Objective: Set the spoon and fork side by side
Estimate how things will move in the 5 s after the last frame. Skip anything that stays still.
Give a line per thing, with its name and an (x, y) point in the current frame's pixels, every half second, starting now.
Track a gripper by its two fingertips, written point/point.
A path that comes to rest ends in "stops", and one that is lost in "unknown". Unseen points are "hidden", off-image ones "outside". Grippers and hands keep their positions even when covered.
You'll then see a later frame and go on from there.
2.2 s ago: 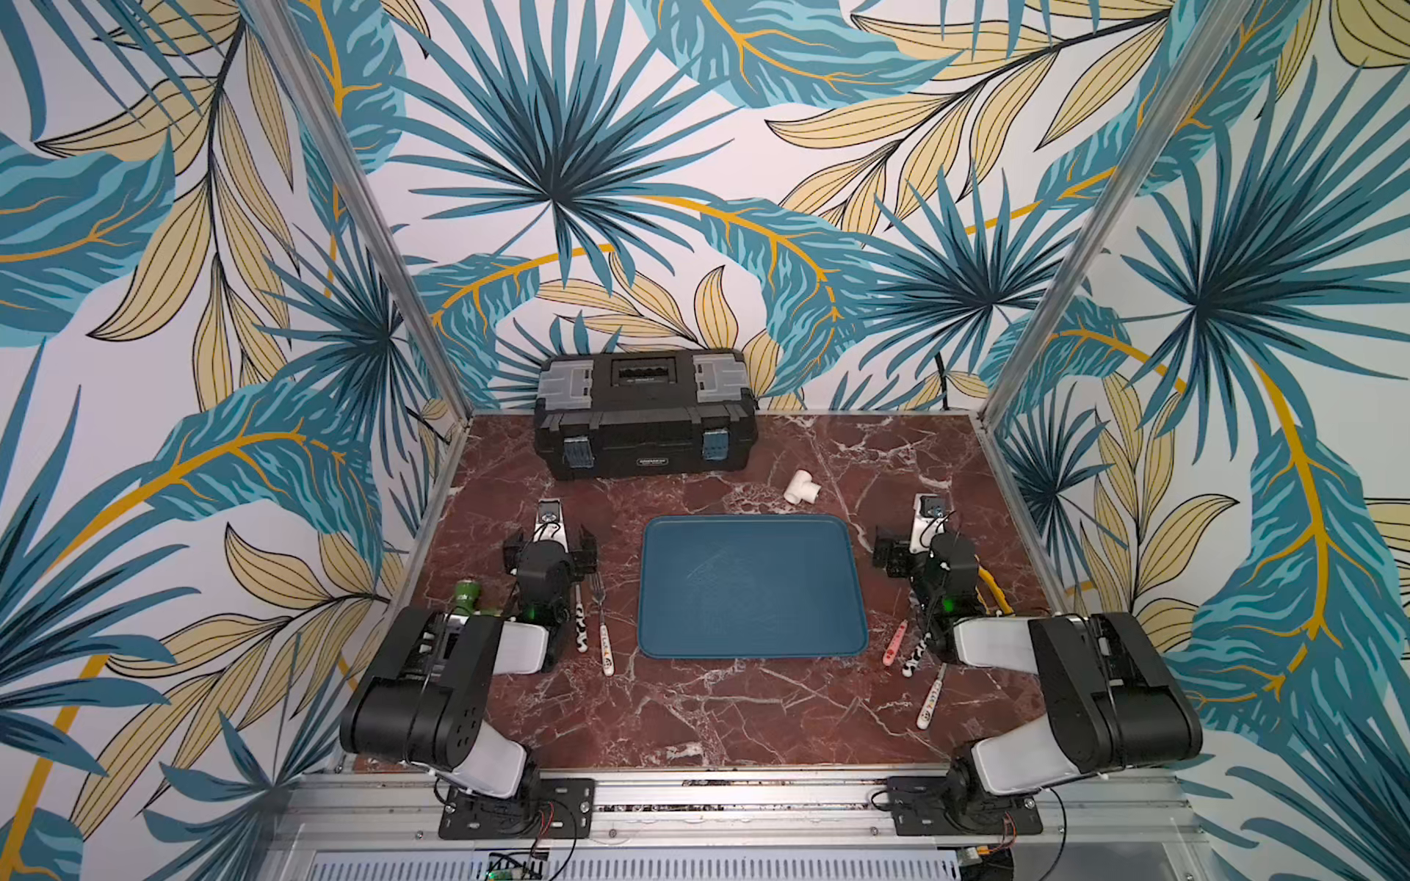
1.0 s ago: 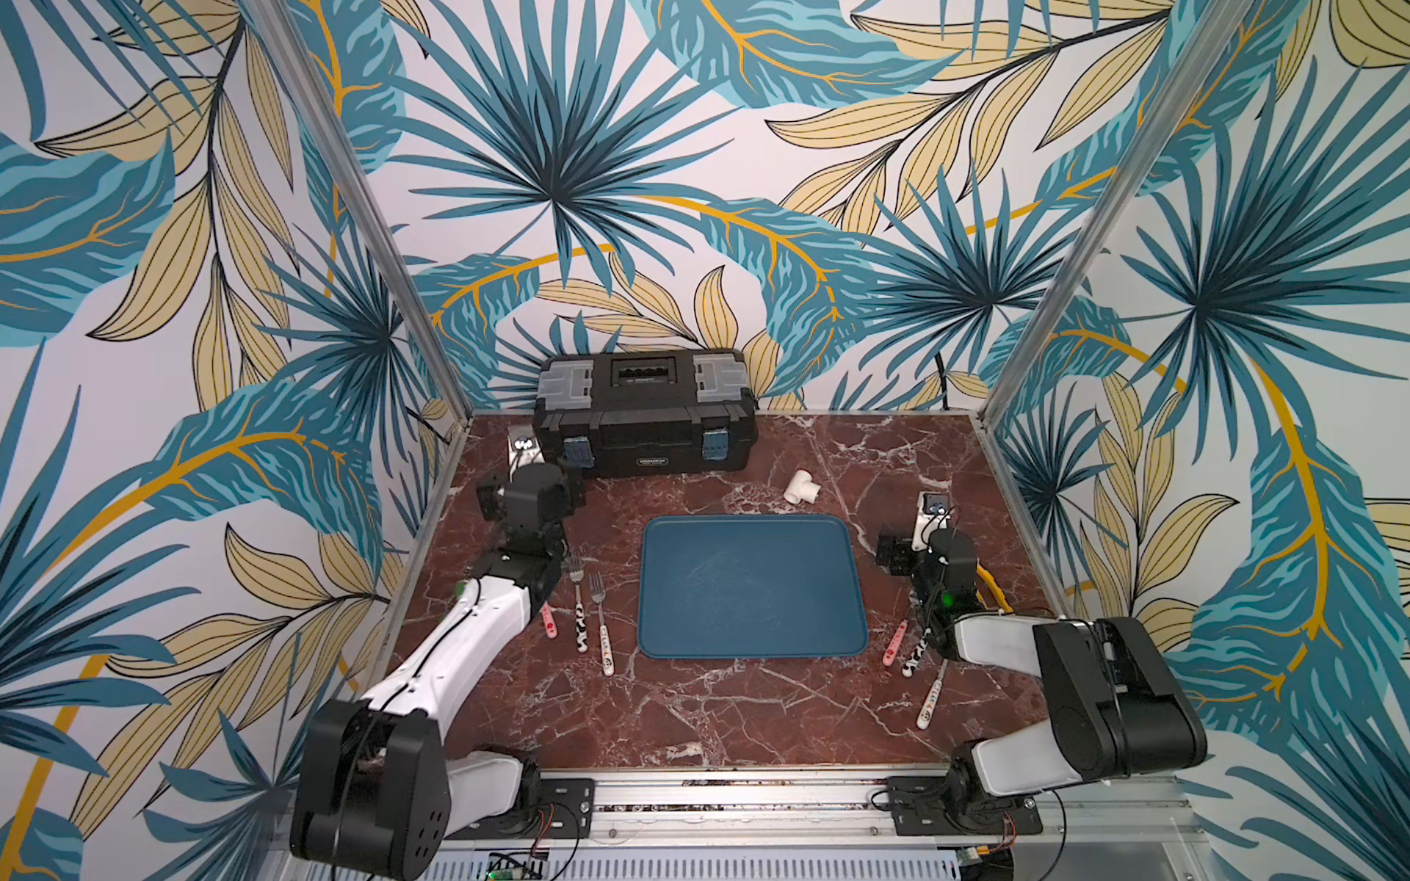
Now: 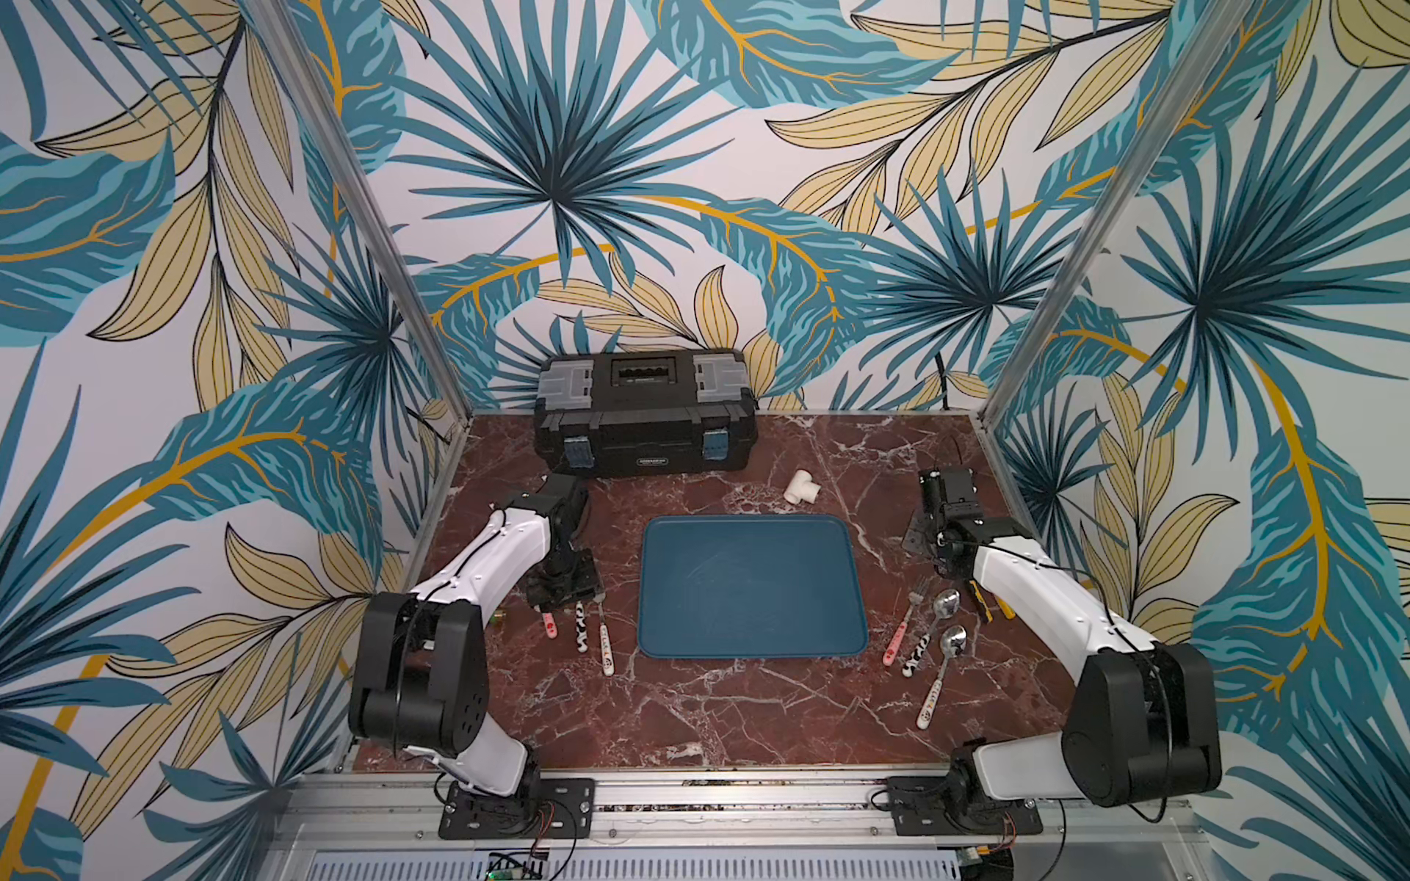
fork with black-and-white handle: (579, 610) (579, 610) (579, 610) (576, 602) (622, 591) (665, 589) stops
robot's left gripper: (564, 609)/(585, 603) (571, 616)/(592, 610) (575, 618)/(585, 615) (571, 619)/(578, 617) (650, 572)/(657, 571) (667, 592)/(674, 591) (665, 600)/(672, 599) (656, 601)/(678, 599) (655, 543)/(684, 540) (628, 540)/(661, 537) (628, 542)/(660, 539)
robot's right gripper: (927, 537)/(938, 541) (920, 539)/(930, 542) (921, 539)/(930, 542) (921, 540)/(929, 542) (921, 540)/(928, 542) (921, 540)/(929, 543) (921, 540)/(929, 543) (919, 540)/(931, 544) (925, 554)/(939, 560) (924, 628)/(938, 635) (915, 644)/(932, 652)

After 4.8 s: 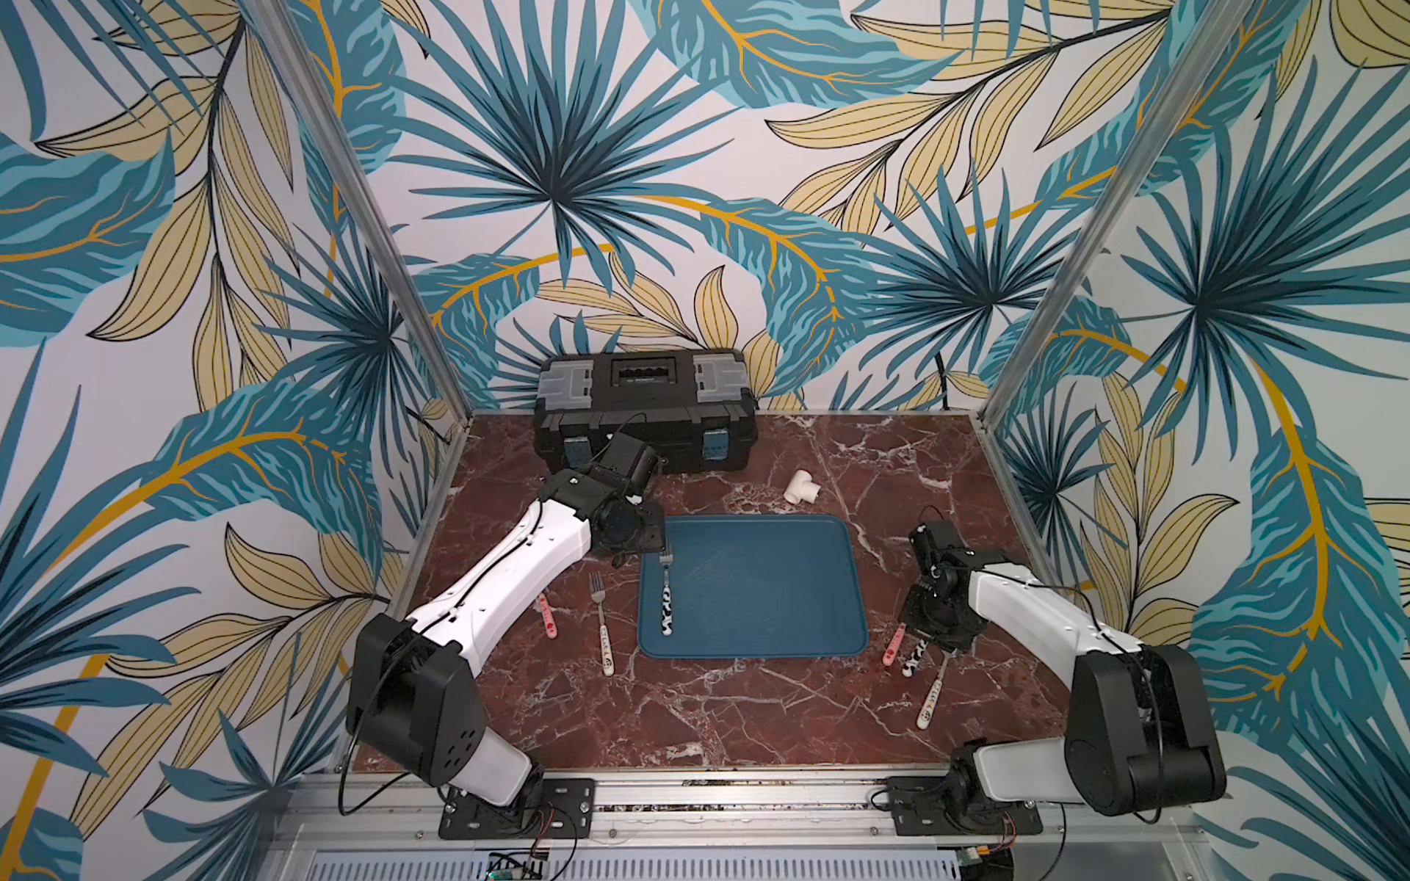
spoon with black-and-white handle: (930, 634) (930, 634) (936, 627) (850, 589) (738, 574) (692, 579) stops
robot's left gripper: (627, 541)/(660, 538) (628, 547)/(660, 544) (629, 547)/(660, 544) (627, 547)/(659, 544) (615, 543)/(647, 538) (611, 545)/(644, 540) (612, 547)/(644, 542) (611, 547)/(643, 542) (611, 549)/(643, 544) (610, 548)/(643, 543) (581, 592)/(610, 583)
robot's right gripper: (917, 634)/(933, 641) (914, 651)/(925, 656) (920, 645)/(927, 650) (860, 598)/(868, 600) (709, 591)/(717, 592) (682, 598)/(690, 599) (685, 604)/(692, 604) (686, 606)/(693, 606) (682, 607)/(694, 608) (680, 604)/(698, 604) (744, 538)/(764, 541)

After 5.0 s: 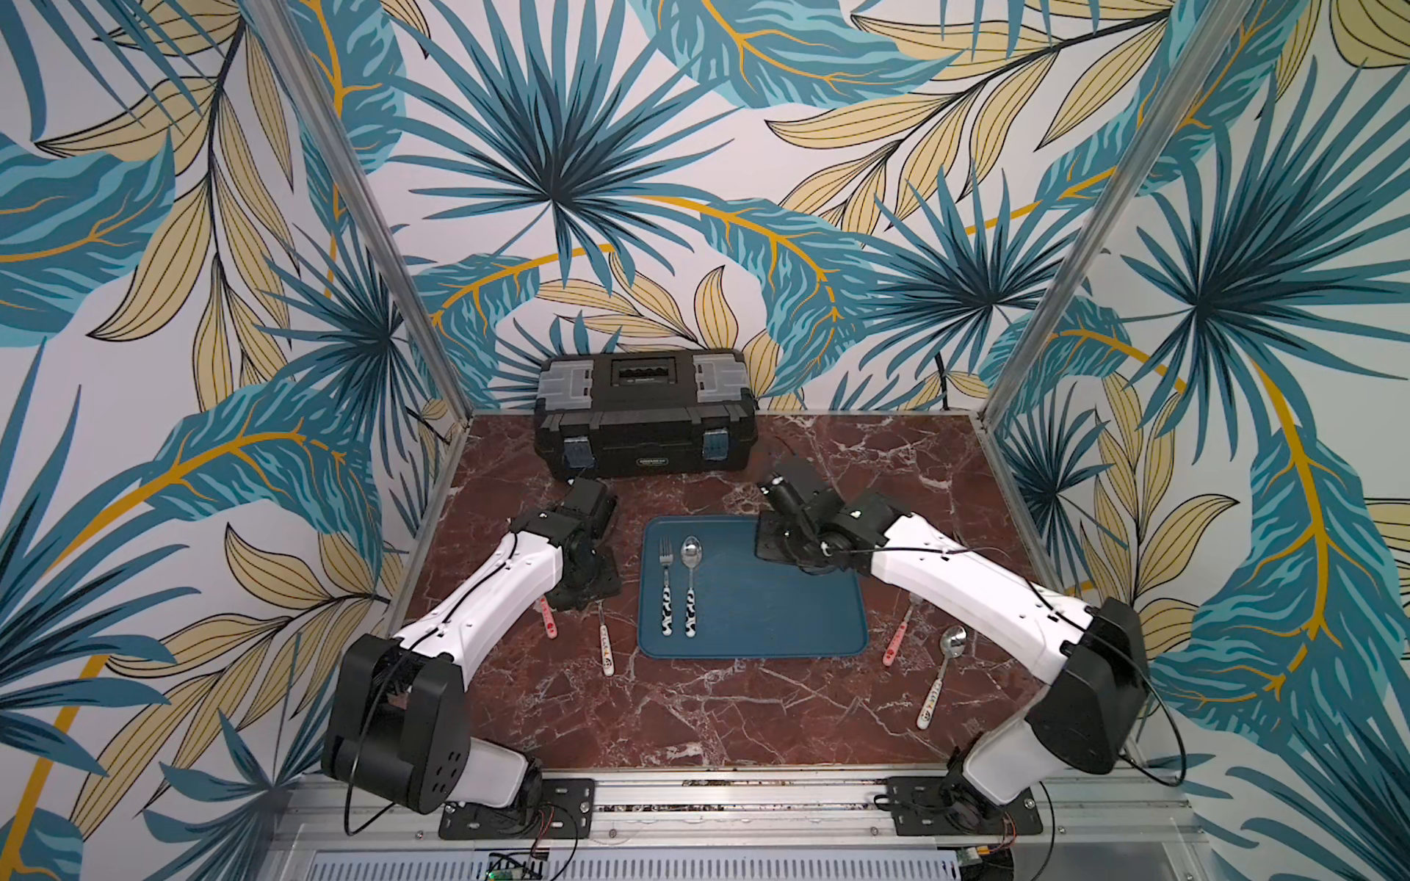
fork with white handle: (604, 628) (604, 628) (599, 628) (626, 615) (713, 577) (737, 589) stops
robot's left gripper: (581, 600)/(609, 591) (593, 636)/(616, 627) (597, 647)/(607, 643) (595, 639)/(602, 637) (713, 582)/(721, 581) (736, 607)/(743, 606) (740, 598)/(747, 598) (733, 596)/(741, 596) (733, 602)/(740, 601) (732, 602)/(744, 601) (722, 603)/(737, 603)
robot's right gripper: (761, 540)/(781, 543) (850, 590)/(871, 595) (857, 592)/(875, 597) (857, 592)/(875, 597) (872, 599)/(890, 603) (886, 606)/(905, 611) (889, 614)/(907, 619) stops

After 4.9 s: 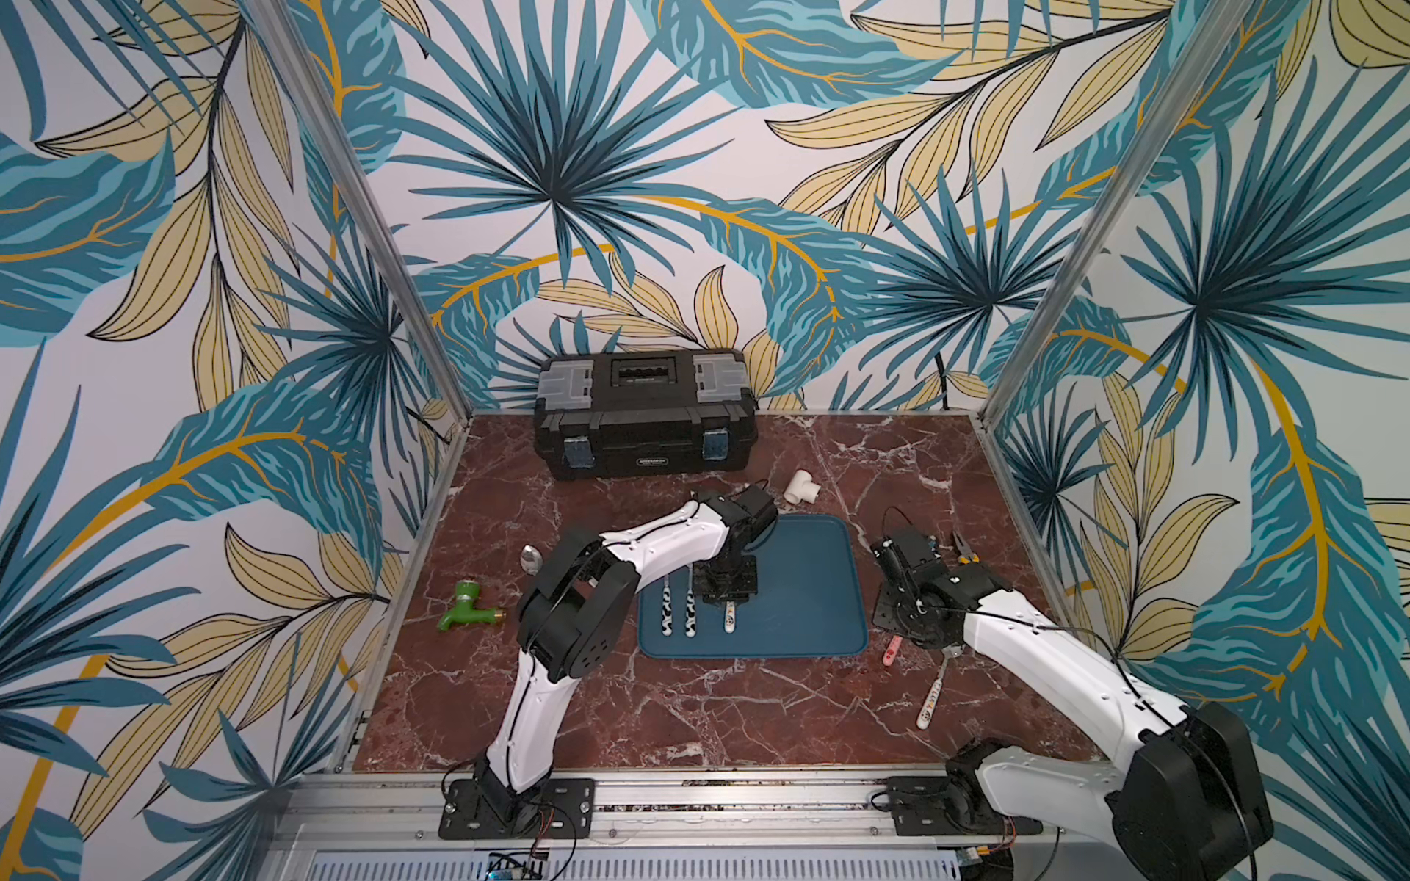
spoon with white handle: (941, 678) (941, 678) (941, 678) (941, 678) (941, 678) (941, 678) (939, 678) (934, 671) (930, 660) (893, 584) (775, 554)
robot's left gripper: (721, 603)/(737, 603) (732, 605)/(748, 604) (728, 607)/(744, 606) (729, 604)/(745, 604) (723, 540)/(753, 542) (661, 524)/(706, 524) (664, 526)/(708, 524) (664, 521)/(709, 520) (662, 526)/(707, 526) (623, 521)/(641, 517) (612, 538)/(621, 535)
robot's right gripper: (887, 614)/(911, 622) (887, 614)/(911, 622) (887, 614)/(911, 622) (888, 613)/(912, 621) (904, 619)/(932, 630) (920, 667)/(947, 687) (913, 682)/(937, 701) (913, 686)/(926, 696) (914, 679)/(920, 684) (878, 594)/(884, 597) (766, 573)/(773, 573)

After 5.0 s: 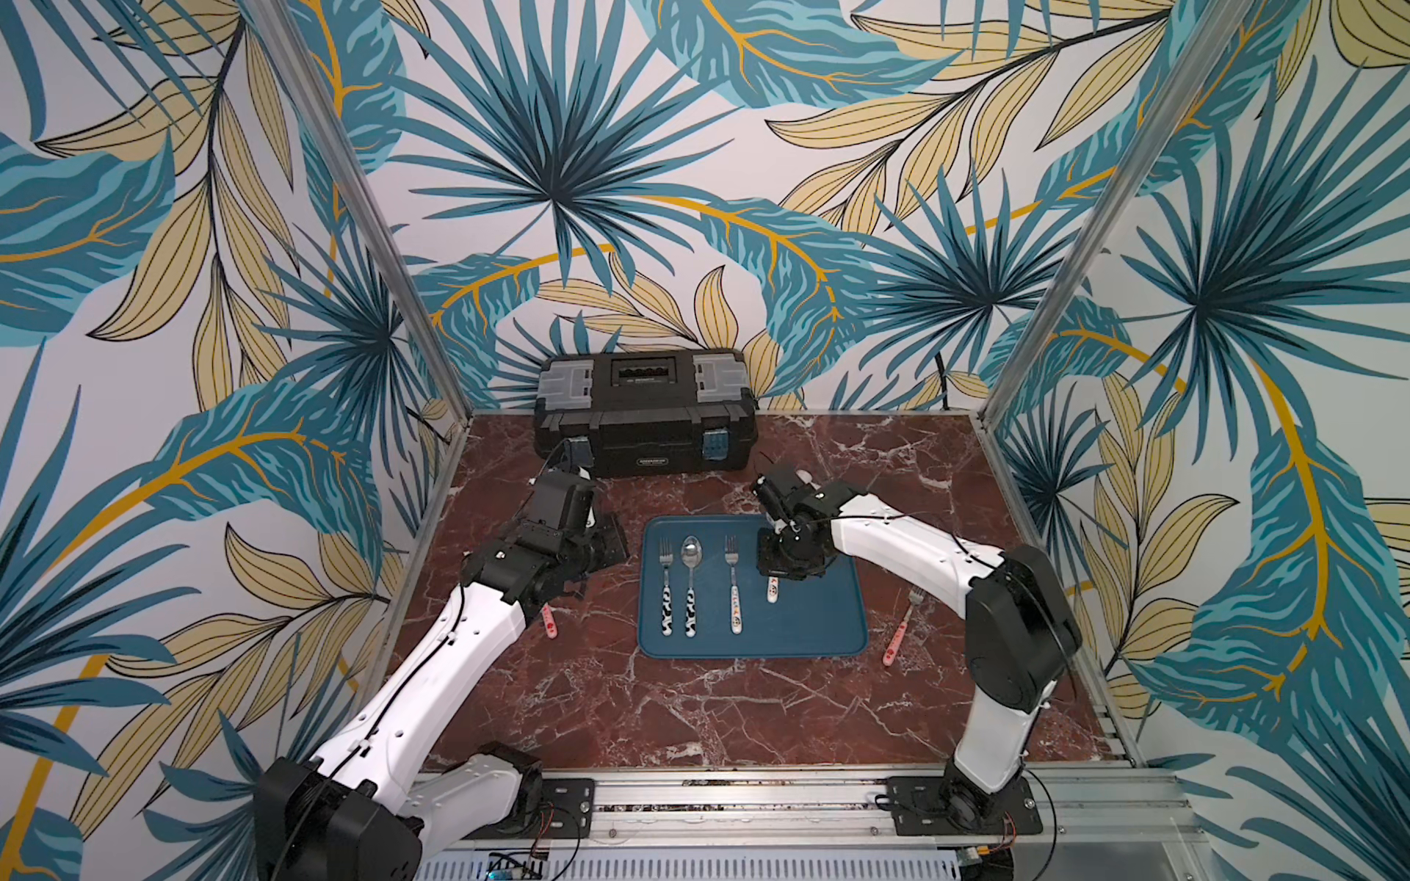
spoon with white handle: (775, 553) (763, 573) stops
fork with pink handle: (903, 623) (903, 623) (903, 623) (903, 623) (903, 623) (903, 623) (903, 623) (903, 623) (903, 623) (906, 621) (892, 577)
robot's right gripper: (771, 570)/(777, 571) (760, 593)/(766, 594) (760, 601)/(766, 601) (760, 602)/(766, 602) (756, 603)/(768, 603) (754, 603)/(769, 603) (754, 575)/(772, 575) (896, 614)/(920, 624) (888, 635)/(906, 643) (892, 640)/(901, 644) (880, 590)/(888, 593)

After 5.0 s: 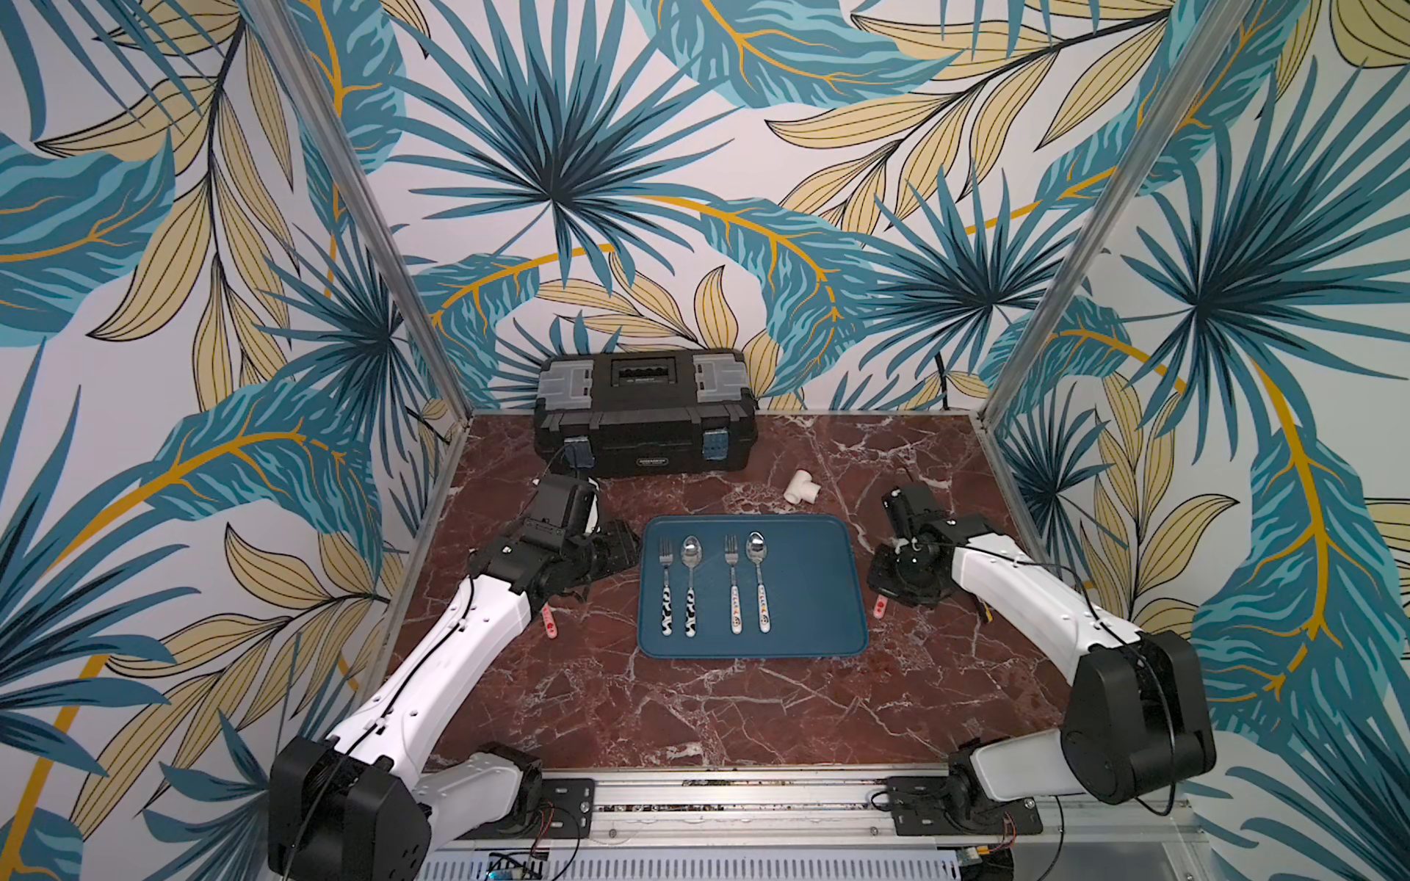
fork with pink handle: (892, 577) (804, 581) stops
spoon with pink handle: (540, 592) (540, 592) (540, 592) (540, 592) (540, 592) (540, 592) (540, 592) (540, 592) (532, 594) (539, 580) (756, 544)
robot's left gripper: (613, 554)/(640, 544) (612, 557)/(640, 546) (611, 559)/(639, 548) (611, 559)/(639, 548) (611, 559)/(640, 548) (586, 576)/(619, 560) (521, 603)/(551, 581) (535, 622)/(556, 608) (538, 621)/(546, 615) (545, 607)/(552, 602) (757, 550)/(765, 549)
robot's right gripper: (880, 590)/(888, 593) (800, 600)/(807, 600) (800, 604)/(808, 604) (799, 607)/(807, 607) (794, 606)/(808, 606) (791, 580)/(811, 581) (807, 569)/(828, 569) (813, 578)/(834, 579) (815, 580)/(836, 580) (820, 577)/(840, 578) (903, 560)/(925, 567)

